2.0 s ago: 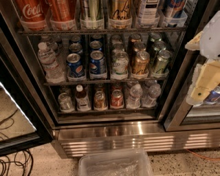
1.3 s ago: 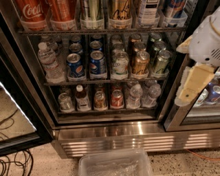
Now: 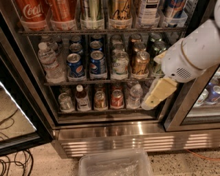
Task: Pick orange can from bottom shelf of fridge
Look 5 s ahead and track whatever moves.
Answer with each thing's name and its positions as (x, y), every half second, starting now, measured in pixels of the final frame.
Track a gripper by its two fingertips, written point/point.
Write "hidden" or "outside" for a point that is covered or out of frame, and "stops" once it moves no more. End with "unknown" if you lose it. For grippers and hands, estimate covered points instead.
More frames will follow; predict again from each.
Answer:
robot gripper: (143, 108)/(154, 59) (127, 119)/(145, 75) (115, 119)/(136, 77) (105, 120)/(129, 81) (98, 121)/(125, 87) (92, 123)/(120, 92) (89, 124)/(117, 94) (81, 126)/(110, 99) (74, 129)/(106, 106) (69, 126)/(103, 104) (68, 127)/(103, 107)

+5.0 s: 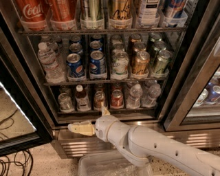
robot gripper: (68, 127)/(103, 107) (69, 128)/(105, 109) (65, 131)/(102, 113) (64, 131)/(100, 114) (66, 128)/(103, 113) (64, 128)/(101, 116) (58, 129)/(96, 121) (55, 131)/(93, 123) (55, 133)/(93, 125) (57, 137)/(94, 128) (65, 137)/(102, 129)

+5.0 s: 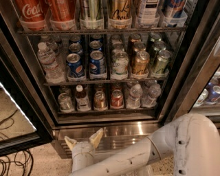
robot gripper: (65, 137)/(102, 129) (75, 133)/(110, 127) (71, 134)/(106, 127) (73, 129)/(105, 124) (78, 121)/(103, 118) (80, 116)/(103, 113) (80, 114)/(103, 111) (86, 110)/(108, 108) (90, 107)/(111, 106) (93, 104)/(113, 104) (95, 103)/(114, 103)

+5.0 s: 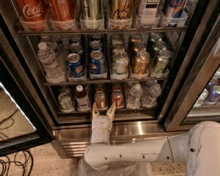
robot gripper: (95, 103)/(114, 103) (90, 105)/(110, 104) (87, 106)/(107, 105) (89, 105)/(109, 104) (89, 105)/(109, 104) (90, 103)/(110, 102) (92, 100)/(111, 99) (93, 99)/(111, 98) (93, 98)/(110, 97) (93, 96)/(108, 96) (92, 96)/(108, 95)

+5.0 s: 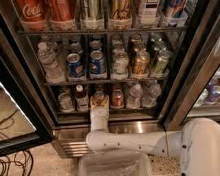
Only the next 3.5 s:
orange can: (100, 100) (100, 97) (101, 98) (102, 101) (99, 106) (97, 107) (96, 107) (98, 109)
robot gripper: (92, 96)/(108, 95) (93, 93)/(108, 92) (94, 95)/(109, 93) (94, 99)/(110, 97) (90, 104)/(106, 101) (88, 106)/(104, 103) (87, 107)/(104, 103) (88, 108)/(105, 106)

